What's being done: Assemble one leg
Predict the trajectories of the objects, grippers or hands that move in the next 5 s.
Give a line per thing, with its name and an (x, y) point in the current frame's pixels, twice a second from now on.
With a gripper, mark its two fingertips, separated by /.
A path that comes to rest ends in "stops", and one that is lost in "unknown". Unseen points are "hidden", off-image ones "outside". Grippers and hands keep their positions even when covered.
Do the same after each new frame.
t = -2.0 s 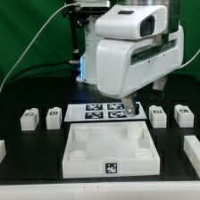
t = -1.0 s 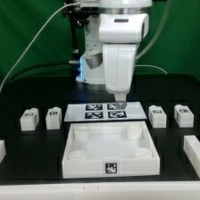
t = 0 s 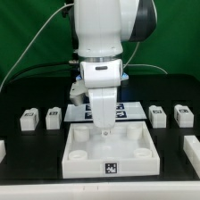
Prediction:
white square tabletop: (110, 149) (111, 151) (115, 152) (129, 157) (149, 164) stops
gripper: (105, 136)/(105, 125) (105, 131)/(105, 129) (105, 131)/(105, 129) (130, 136)/(130, 135) (139, 141)/(139, 140) (139, 143)/(138, 138) (140, 148)/(136, 134) (140, 148)/(136, 134) (156, 121)/(161, 110) (176, 106)/(197, 98) (174, 107)/outside

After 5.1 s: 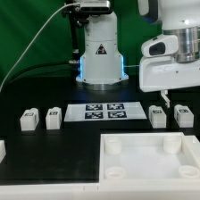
white table leg with tags: (184, 116) (184, 116) (184, 116) (184, 116) (184, 116) (187, 116) (187, 115) (187, 105) (184, 75) (176, 65) (168, 60)
gripper: (174, 108)/outside (171, 108)/outside (174, 108)/outside (175, 115)/outside (174, 117)/outside (182, 117)/(194, 117) (182, 117)/(194, 117) (181, 105)/(194, 104) (179, 80)/(194, 78) (172, 73)/(188, 71) (158, 52)/(177, 50)

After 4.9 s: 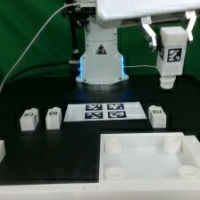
white table leg with tags: (171, 56) (172, 80) (188, 109) (195, 128) (191, 140) (189, 147) (191, 153) stops
gripper: (161, 50)/(180, 47) (157, 64)/(175, 62) (183, 104)/outside (187, 121)/outside (181, 131)/(198, 127) (179, 139)/(198, 136) (181, 146)/(198, 142) (178, 146)/outside (169, 147)/outside (168, 151)/outside (178, 133)/outside

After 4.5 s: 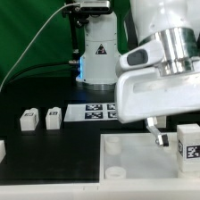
gripper: (168, 151)/outside (178, 133)/outside (174, 148)/outside (176, 146)/outside (179, 144)/outside (179, 142)/(194, 147) (189, 140)/(198, 148) (175, 139)/outside (170, 146)/outside (177, 147)/outside (182, 144)/outside

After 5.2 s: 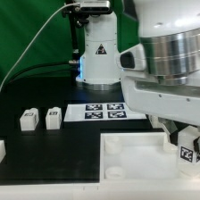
gripper: (180, 144)/(198, 149) (182, 140)/(188, 149) (174, 138)/(198, 150) (166, 141)/outside (173, 143)/outside (182, 141)/outside (188, 139)/(196, 147) (188, 137)/outside (174, 137)/outside (173, 145)/outside (184, 143)/outside

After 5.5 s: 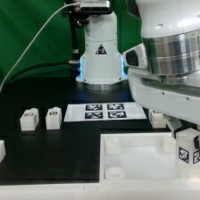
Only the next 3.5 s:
gripper: (183, 140)/(198, 146) (189, 139)/(196, 148) (177, 137)/outside (167, 143)/outside (172, 148)/outside (179, 146)/(198, 148) (182, 142)/(191, 151) (186, 141)/(189, 150)

